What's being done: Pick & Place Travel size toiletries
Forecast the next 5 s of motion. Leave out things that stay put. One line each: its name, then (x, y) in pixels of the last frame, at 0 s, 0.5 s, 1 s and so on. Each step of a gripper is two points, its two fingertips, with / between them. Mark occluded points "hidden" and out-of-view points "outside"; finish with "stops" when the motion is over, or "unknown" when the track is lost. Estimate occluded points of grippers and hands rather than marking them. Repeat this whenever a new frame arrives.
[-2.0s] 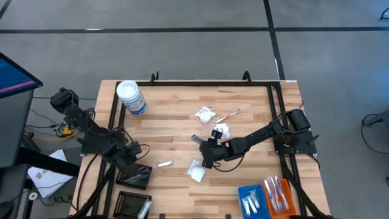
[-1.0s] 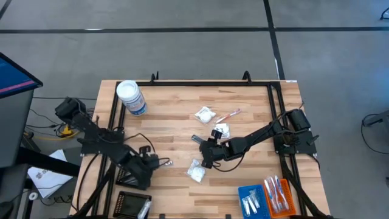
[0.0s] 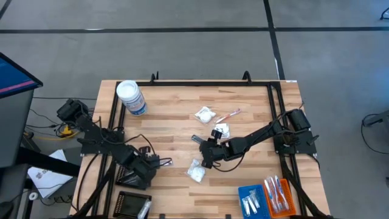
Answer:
bag of cotton swabs: (222, 131) (222, 131) (222, 131) (222, 131) (222, 131) (222, 131) (222, 131) (218, 132) (213, 133) stops
robot's left gripper: (153, 171)/(153, 171) (151, 168)/(151, 168) (165, 168)/(165, 168) (171, 156)/(171, 156) (171, 157)/(171, 157) (172, 158)/(172, 158) (172, 158)/(172, 158) (174, 156)/(174, 156) (181, 138)/(182, 142) (180, 141)/(181, 146) (180, 143)/(180, 148)
robot's right gripper: (201, 149)/(202, 144) (201, 149)/(202, 144) (204, 161)/(204, 156) (208, 146)/(209, 143) (222, 124)/(223, 122) (221, 124)/(222, 122) (224, 130)/(226, 127) (223, 132)/(225, 130) (213, 136)/(214, 134) (219, 134)/(221, 132) (220, 136)/(222, 131)

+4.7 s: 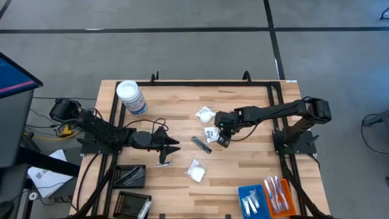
bag of cotton swabs: (212, 134) (211, 135) (211, 135) (210, 134) (206, 131) (201, 134) (197, 142) (194, 141) (192, 141) (190, 139) (190, 137)
robot's left gripper: (180, 143)/(181, 148) (180, 143)/(180, 148) (180, 143)/(181, 148) (180, 143)/(181, 148) (180, 143)/(181, 148) (175, 140)/(175, 144) (177, 137)/(175, 142) (179, 134)/(177, 142) (183, 134)/(180, 143) (184, 134)/(181, 143) (185, 134)/(182, 141)
robot's right gripper: (220, 136)/(222, 132) (220, 133)/(224, 128) (215, 137)/(221, 128) (214, 139)/(219, 130) (213, 135)/(213, 135) (210, 132)/(210, 132) (201, 141)/(201, 141) (196, 142)/(196, 142) (196, 138)/(196, 138) stops

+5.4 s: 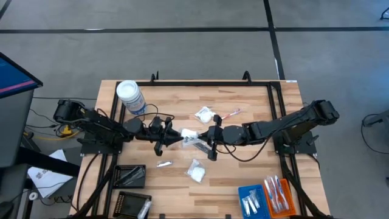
bag of cotton swabs: (190, 137) (177, 149) (165, 161) (154, 173) (146, 185) (139, 197) (139, 202) (140, 204) stops
robot's left gripper: (184, 136)/(183, 138) (183, 141)/(183, 141) (167, 151)/(167, 151) (149, 180)/(149, 180) (138, 213)/(138, 213) (134, 205)/(134, 205) (136, 206)/(136, 206) (139, 205)/(140, 205) (134, 204)/(140, 206) (149, 174)/(153, 178) (168, 158)/(170, 162)
robot's right gripper: (196, 137)/(196, 137) (196, 139)/(197, 132) (194, 132)/(196, 118) (195, 106)/(199, 94) (194, 99)/(199, 87) (190, 102)/(193, 89) (190, 102)/(193, 89) (190, 102)/(193, 89) (190, 102)/(193, 89) (199, 108)/(202, 96) (216, 135)/(219, 125)

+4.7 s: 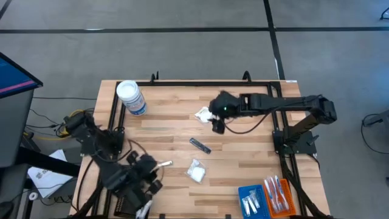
bag of cotton swabs: (205, 115) (205, 115) (205, 115) (205, 115) (204, 121) (202, 130) (200, 140) (199, 157) (192, 163) (187, 172) (185, 171)
robot's left gripper: (156, 165)/(159, 169) (180, 163)/(181, 167) (179, 137)/(179, 140) (178, 142)/(178, 145) (178, 142)/(178, 145) (178, 142)/(178, 146) (178, 142)/(178, 146) (176, 152)/(175, 156) (176, 157)/(175, 161) (185, 165)/(183, 174) (188, 164)/(185, 175)
robot's right gripper: (208, 118)/(210, 107) (217, 140)/(221, 130) (211, 133)/(215, 123) (208, 123)/(213, 114) (205, 122)/(209, 116) (207, 120)/(208, 120) (203, 124)/(203, 124) (207, 162)/(207, 162) (196, 166)/(196, 166) (192, 176)/(192, 176) (188, 172)/(188, 172)

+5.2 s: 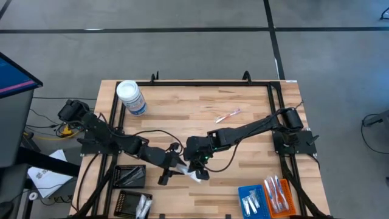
bag of cotton swabs: (140, 206) (140, 206) (140, 206) (140, 206) (140, 206) (143, 203) (145, 200) stops
bag of cotton swabs: (185, 170) (183, 168) (170, 171) (141, 185) (134, 200) (138, 202) stops
robot's left gripper: (187, 167)/(185, 175) (184, 168)/(184, 168) (172, 161)/(172, 161) (145, 181)/(145, 181) (129, 192)/(129, 192) (135, 193)/(135, 193) (138, 191)/(139, 192) (139, 190)/(147, 194) (124, 205)/(126, 206) (127, 210)/(127, 210) (128, 209)/(128, 209)
robot's right gripper: (189, 172)/(189, 172) (188, 171)/(188, 170) (193, 178)/(189, 169) (190, 158)/(186, 148) (189, 150)/(186, 140) (189, 149)/(185, 140) (189, 149)/(185, 139) (188, 149)/(184, 139) (192, 157)/(188, 148) (181, 167)/(179, 158) (171, 172)/(171, 172)

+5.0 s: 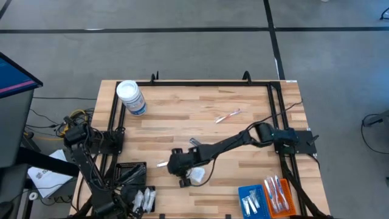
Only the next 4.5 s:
robot's left gripper: (128, 210)/(128, 210) (134, 206)/(134, 206) (139, 204)/(139, 204) (137, 201)/(137, 201) (152, 186)/(152, 186) (158, 179)/(158, 179) (160, 169)/(160, 169) (175, 147)/(175, 147) (180, 147)/(180, 147) (181, 150)/(181, 150)
robot's right gripper: (172, 172)/(172, 172) (164, 175)/(164, 175) (165, 175)/(165, 175) (166, 170)/(166, 170) (173, 169)/(173, 169) (180, 174)/(180, 174) (187, 165)/(187, 165) (213, 143)/(213, 143) (222, 119)/(222, 118) (228, 113)/(230, 107)

